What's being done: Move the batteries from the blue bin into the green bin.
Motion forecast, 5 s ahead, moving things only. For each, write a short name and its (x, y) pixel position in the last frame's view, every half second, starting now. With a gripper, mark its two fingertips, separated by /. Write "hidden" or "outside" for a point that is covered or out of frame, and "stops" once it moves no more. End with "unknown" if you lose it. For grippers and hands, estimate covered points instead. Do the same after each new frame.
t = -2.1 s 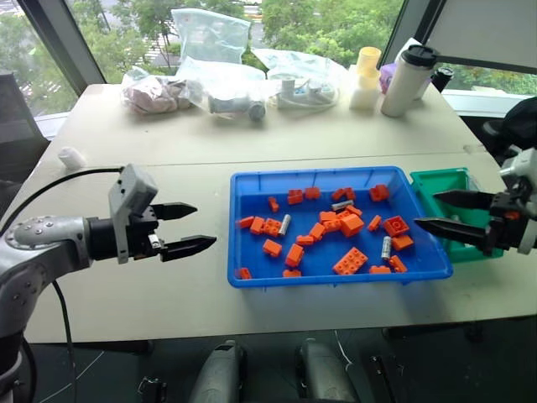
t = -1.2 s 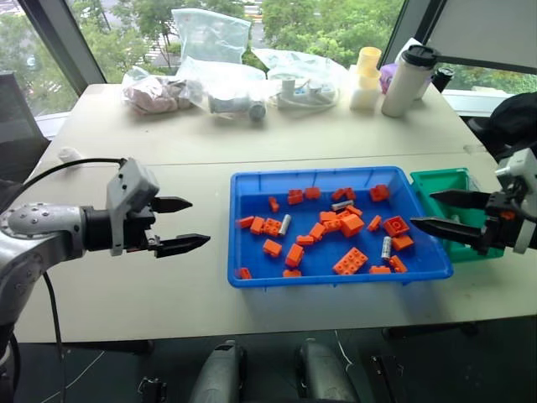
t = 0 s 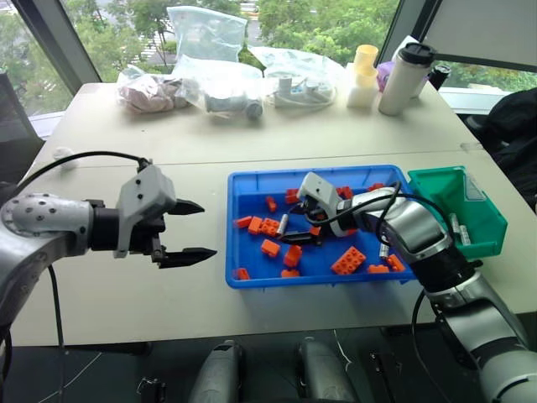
silver battery: (284, 224) (285, 220) (289, 214) (427, 170) (450, 203) (447, 211) hidden hidden hidden hidden hidden
silver battery: hidden hidden hidden (341, 205) (341, 205) (341, 205) (341, 205) (341, 205) (341, 203) (339, 200) (380, 175)
left gripper: (206, 210)/(217, 252) (208, 210)/(221, 251) (213, 204)/(227, 245) (258, 182)/(269, 222) (269, 181)/(277, 223) (262, 190)/(266, 233) (253, 194)/(257, 236) (253, 202)/(259, 246) (256, 201)/(262, 243) (256, 198)/(264, 241) (269, 178)/(278, 221)
right gripper: (289, 211)/(278, 239) (290, 206)/(279, 230) (293, 205)/(280, 224) (435, 161)/(409, 175) (471, 175)/(446, 192) (431, 164)/(403, 191) (357, 186)/(330, 196) (346, 196)/(323, 203) (345, 196)/(323, 202) (344, 194)/(326, 200) (384, 171)/(368, 175)

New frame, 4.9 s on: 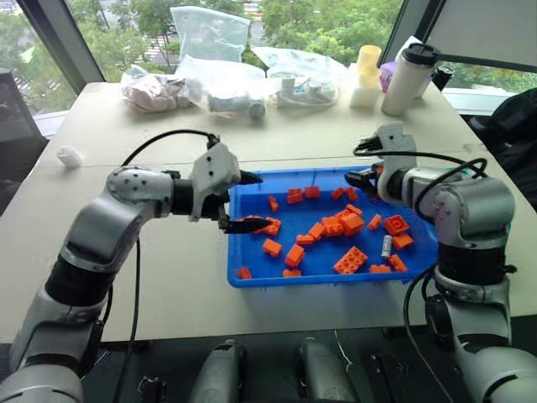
silver battery: (357, 175) (475, 175) (477, 190) (452, 221) hidden hidden hidden hidden hidden (452, 221) (452, 221)
silver battery: (386, 247) (386, 247) (386, 247) (386, 247) (386, 247) (386, 247) (386, 247) (385, 237) (412, 215) (467, 194) (455, 222)
left gripper: (263, 181)/(273, 222) (289, 170)/(300, 213) (295, 170)/(305, 214) (285, 179)/(294, 222) (281, 194)/(285, 239) (280, 194)/(285, 239) (278, 194)/(285, 238) (279, 194)/(286, 238) (285, 188)/(293, 232) (296, 176)/(306, 220) (280, 180)/(291, 220)
right gripper: (361, 171)/(344, 175) (479, 170)/(463, 173) (482, 186)/(466, 188) (484, 172)/(444, 190) (406, 212)/(391, 247) (397, 219)/(387, 253) (389, 226)/(383, 258) (387, 225)/(381, 248) (417, 204)/(404, 225) (483, 176)/(454, 193) (479, 174)/(447, 194)

